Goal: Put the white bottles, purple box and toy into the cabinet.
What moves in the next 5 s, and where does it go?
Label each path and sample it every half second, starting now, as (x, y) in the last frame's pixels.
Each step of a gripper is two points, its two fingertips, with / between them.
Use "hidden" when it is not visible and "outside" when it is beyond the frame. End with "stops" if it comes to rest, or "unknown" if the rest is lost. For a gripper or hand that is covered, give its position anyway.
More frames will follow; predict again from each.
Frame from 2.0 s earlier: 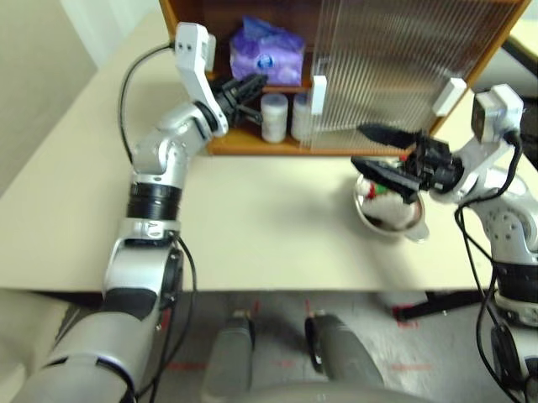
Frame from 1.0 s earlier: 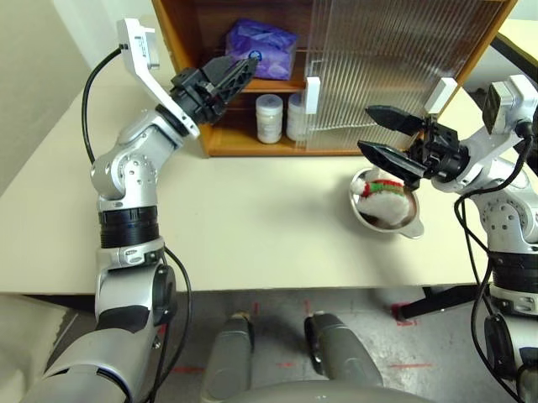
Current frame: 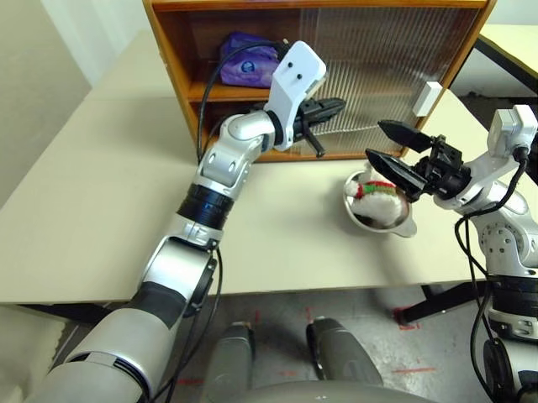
ribbed sliding door with white handle: (372, 82) (355, 83) (338, 84) (321, 86) (270, 87) (257, 88) (252, 89) (247, 91) stops
scratched ribbed sliding door with white handle: (377, 82) (371, 83) (368, 83) (365, 84) (366, 85) (374, 87) (377, 89) (371, 90) (369, 90) (367, 89) (361, 89)
steel bowl: (378, 201) (373, 199) (371, 198) (368, 197) (370, 198) (376, 201) (377, 202) (373, 201) stops
left gripper: (341, 100)/(346, 103) (321, 95)/(326, 99) (298, 95)/(303, 99) (276, 94)/(281, 99) (232, 95)/(238, 101) (222, 88)/(233, 94) (223, 99)/(243, 113) (226, 135)/(252, 163) (229, 158)/(249, 191) (232, 166)/(252, 201) (231, 165)/(251, 199)
right gripper: (377, 123)/(366, 150) (373, 126)/(361, 153) (367, 131)/(356, 158) (361, 136)/(351, 162) (359, 143)/(349, 169) (360, 143)/(351, 169) (383, 137)/(370, 162) (434, 120)/(416, 134) (451, 112)/(442, 114) (434, 108)/(430, 108) (421, 98)/(417, 100)

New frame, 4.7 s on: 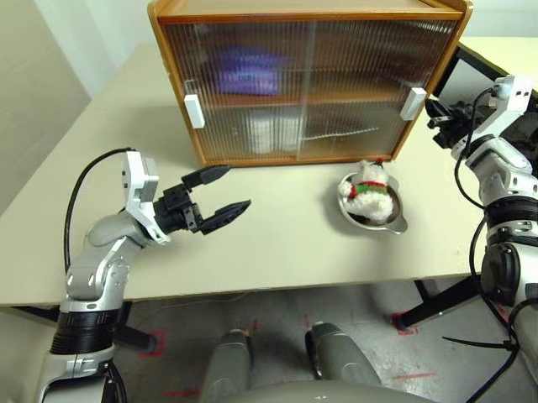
purple tissue pack: (250, 70) (248, 70) (248, 70) (248, 70) (264, 69) (257, 71) (261, 71) stops
ribbed sliding door with white handle: (244, 91) (243, 91) (243, 91) (243, 91) (259, 89) (251, 91) (255, 91) stops
scratched ribbed sliding door with white handle: (367, 89) (357, 89) (324, 89) (262, 90) (280, 88) (273, 90) (276, 90) stops
white plush toy: (368, 193) (368, 193) (369, 192) (369, 192) (382, 197) (379, 199) (380, 198) (382, 199) (382, 199) (382, 197) (392, 140)
steel bowl: (371, 201) (371, 201) (372, 201) (372, 201) (385, 207) stops
right gripper: (430, 100)/(425, 101) (416, 97)/(412, 99) (382, 94)/(378, 96) (324, 85)/(319, 86) (349, 80)/(345, 83) (405, 113)/(388, 132) (406, 170)/(399, 192) (405, 179)/(390, 193) (399, 187)/(383, 196) (390, 187)/(382, 191) (398, 130)/(393, 133)

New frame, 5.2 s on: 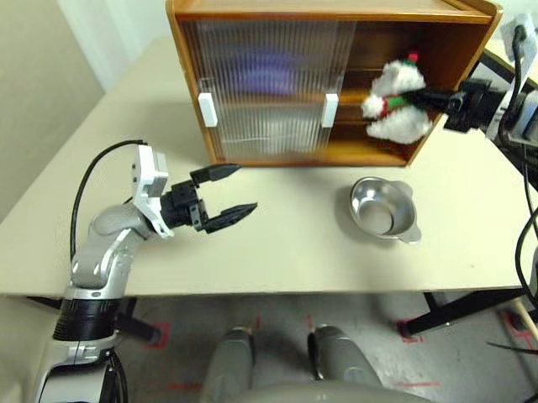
ribbed sliding door with white handle: (257, 91) (260, 90) (259, 90) (257, 91) (257, 91) (259, 90) (256, 84) (261, 81) stops
scratched ribbed sliding door with white handle: (278, 91) (282, 91) (280, 91) (278, 91) (278, 91) (280, 90) (279, 84) (284, 82) stops
white plush toy: (398, 102) (385, 57) (390, 63) (391, 71) (391, 71) (392, 71) (394, 64) (401, 64) stops
left gripper: (242, 166)/(258, 204) (238, 167)/(258, 203) (240, 166)/(259, 203) (240, 164)/(259, 202) (238, 166)/(257, 202) (235, 167)/(254, 202) (225, 159)/(246, 192) (236, 165)/(255, 200) (239, 160)/(257, 196) (243, 162)/(258, 198) (243, 164)/(258, 201)
right gripper: (405, 92)/(401, 96) (395, 49)/(391, 52) (405, 43)/(401, 47) (417, 49)/(410, 54) (440, 86)/(430, 92) (430, 132)/(422, 138) (426, 182)/(422, 185) (431, 201)/(427, 203) (432, 213)/(428, 215) (420, 226)/(417, 230) (407, 231)/(411, 240)

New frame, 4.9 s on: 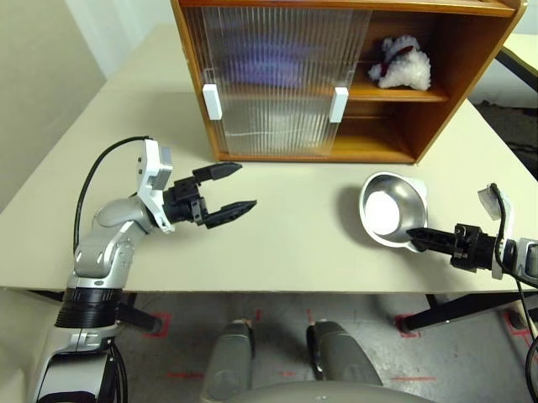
purple tissue pack: (268, 61) (269, 61) (263, 61) (266, 60) (266, 55) (265, 50) (264, 47) (262, 47) (261, 47) (264, 53) (265, 60)
ribbed sliding door with white handle: (262, 81) (262, 81) (257, 81) (259, 79) (259, 74) (258, 70) (257, 67) (255, 67) (254, 67) (258, 74) (259, 80)
scratched ribbed sliding door with white handle: (286, 81) (287, 81) (280, 82) (283, 80) (284, 75) (284, 71) (283, 68) (281, 68) (279, 68) (281, 74) (281, 81)
white plush toy: (402, 65) (403, 64) (396, 63) (402, 61) (405, 57) (407, 52) (408, 49) (407, 48) (405, 48) (401, 56) (395, 63)
steel bowl: (393, 209) (389, 212) (383, 176) (381, 158) (381, 137) (381, 123) (382, 113) (377, 113) (373, 113) (370, 115) (365, 117)
left gripper: (243, 165)/(257, 201) (244, 160)/(259, 197) (252, 164)/(269, 201) (245, 159)/(264, 195) (241, 158)/(261, 194) (237, 154)/(257, 191) (224, 152)/(245, 189) (227, 158)/(247, 194) (230, 164)/(249, 200) (231, 165)/(249, 202) (232, 166)/(250, 205)
right gripper: (406, 231)/(410, 241) (409, 230)/(414, 236) (399, 198)/(403, 206) (395, 176)/(398, 182) (393, 155)/(396, 160) (390, 139)/(393, 145) (389, 131)/(391, 137) (388, 140)/(388, 144) (388, 149)/(385, 151) (348, 136)/(344, 138) (322, 114)/(318, 116)

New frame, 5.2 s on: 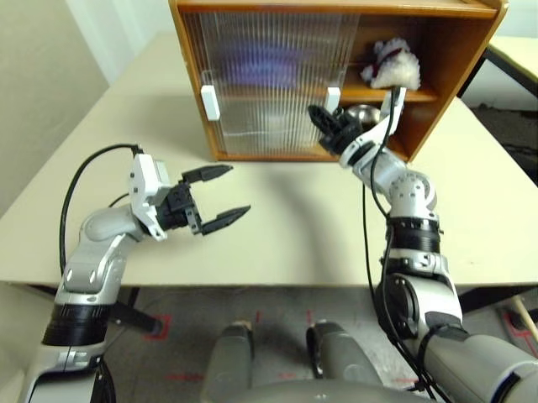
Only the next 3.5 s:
purple tissue pack: (265, 63) (266, 63) (266, 63) (264, 62) (257, 51) (261, 45) (272, 44) (270, 44)
ribbed sliding door with white handle: (259, 83) (260, 83) (261, 83) (257, 82) (250, 71) (253, 65) (263, 65) (262, 64)
scratched ribbed sliding door with white handle: (281, 84) (301, 84) (324, 84) (366, 83) (384, 67) (396, 63) (408, 66) (406, 66)
white plush toy: (393, 65) (393, 65) (393, 65) (392, 65) (392, 51) (402, 47) (414, 50) (411, 50)
steel bowl: (362, 118) (363, 118) (363, 118) (361, 118) (359, 111) (367, 108) (377, 110) (375, 109)
left gripper: (233, 167)/(250, 207) (229, 157)/(247, 196) (224, 145)/(242, 182) (224, 139)/(242, 175) (216, 128)/(236, 162) (187, 124)/(213, 151) (129, 118)/(163, 131) (105, 124)/(143, 128)
right gripper: (312, 106)/(308, 107) (336, 98)/(331, 100) (362, 91)/(357, 93) (406, 89)/(401, 92) (421, 91)/(415, 94) (424, 100)/(419, 102) (455, 134)/(450, 134) (482, 151)/(465, 151)

